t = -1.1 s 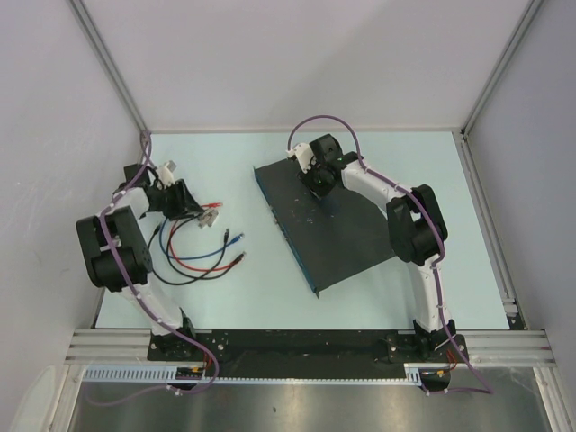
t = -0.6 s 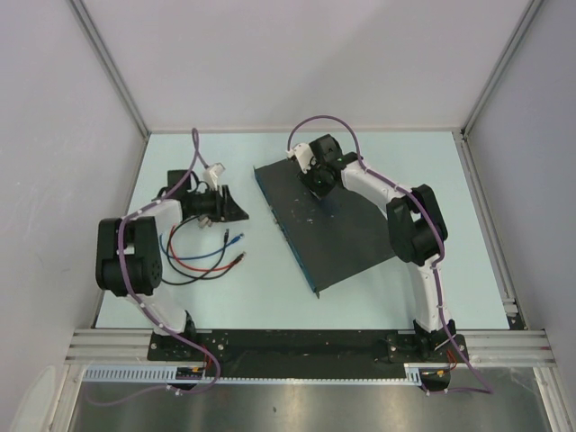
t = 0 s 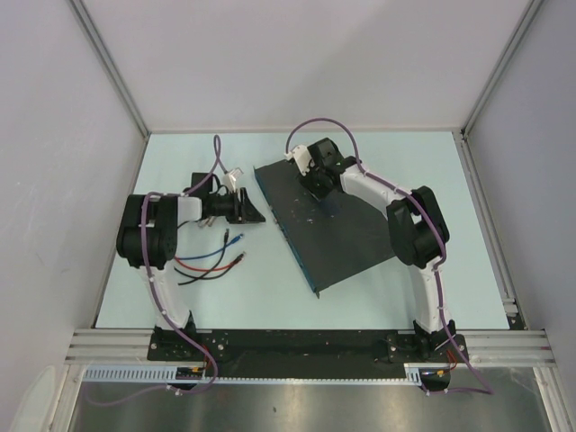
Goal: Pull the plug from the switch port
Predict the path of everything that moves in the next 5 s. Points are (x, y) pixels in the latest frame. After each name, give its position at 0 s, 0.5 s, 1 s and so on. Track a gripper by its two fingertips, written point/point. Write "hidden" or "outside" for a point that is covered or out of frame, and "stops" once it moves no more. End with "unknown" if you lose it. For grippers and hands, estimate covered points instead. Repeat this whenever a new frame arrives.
robot's left gripper: (259, 220)/(265, 219) (262, 216)/(268, 214) (268, 217)/(273, 213) (276, 221)/(281, 218) (277, 220)/(279, 218) (270, 238)/(270, 239) (264, 222)/(270, 221) (270, 217)/(274, 215) (272, 218)/(275, 215) (275, 222)/(278, 219) (277, 221)/(277, 221)

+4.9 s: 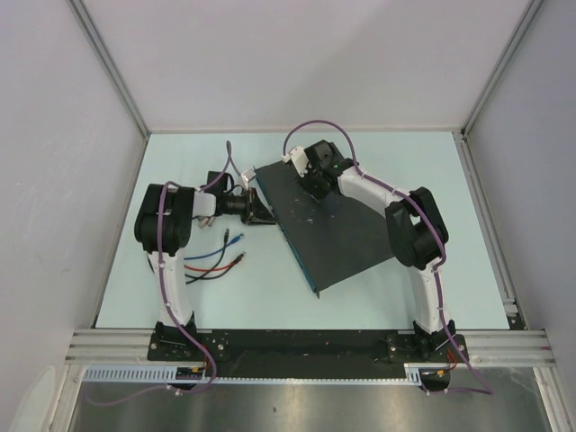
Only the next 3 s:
small metal transceiver plug: (280, 220) (277, 221) (265, 226) (219, 201) (208, 213) stops
robot's left gripper: (277, 221)/(278, 221) (274, 221)/(274, 221) (259, 229)/(259, 229) (216, 206)/(216, 206) (199, 223)/(207, 220) (220, 196)/(242, 197) (236, 139)/(260, 142)
robot's right gripper: (312, 198)/(316, 193) (312, 198)/(316, 193) (312, 198)/(316, 193) (312, 196)/(316, 192) (313, 194)/(318, 191) (313, 188)/(326, 181) (316, 180)/(339, 171)

